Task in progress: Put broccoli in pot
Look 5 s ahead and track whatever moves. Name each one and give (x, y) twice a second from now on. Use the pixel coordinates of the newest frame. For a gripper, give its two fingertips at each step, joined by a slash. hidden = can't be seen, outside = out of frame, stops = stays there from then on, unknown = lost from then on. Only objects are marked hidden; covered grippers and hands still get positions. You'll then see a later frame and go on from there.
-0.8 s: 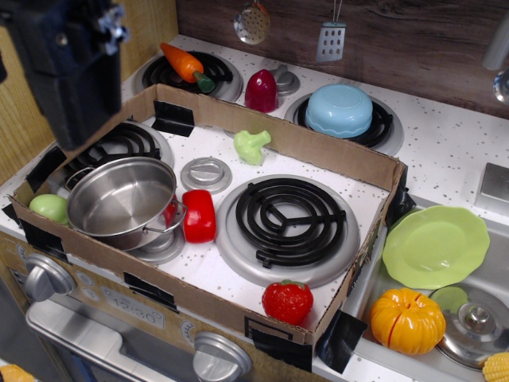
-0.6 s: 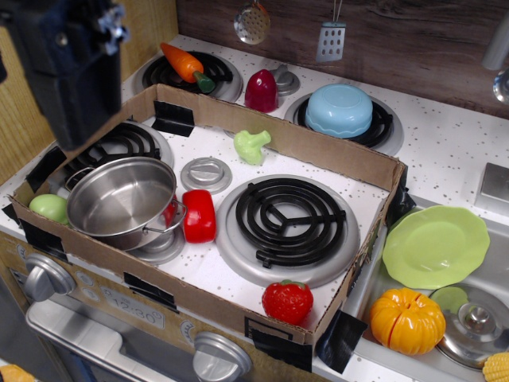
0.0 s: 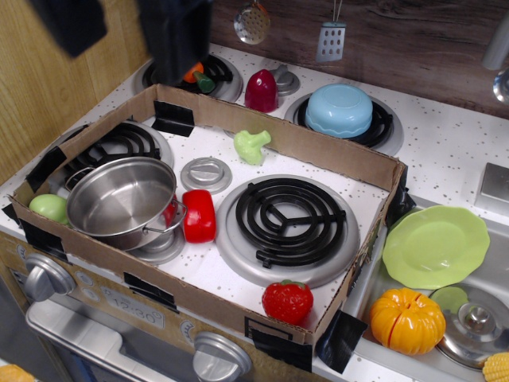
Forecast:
light green toy broccoli: (251, 146) (251, 146) (251, 146) (251, 146) (251, 146) (251, 146) (251, 146) (249, 144) (246, 141) (242, 140) (241, 143)
black robot gripper: (75, 55)/(174, 84) (155, 49)/(237, 70) (173, 78)/(242, 98) (186, 105)/(244, 124) (185, 122)/(239, 138) (206, 122)/(258, 137) (227, 137)/(276, 152) (232, 142)/(276, 156) (220, 134)/(263, 148) (222, 136)/(254, 147) (231, 138)/(247, 144)

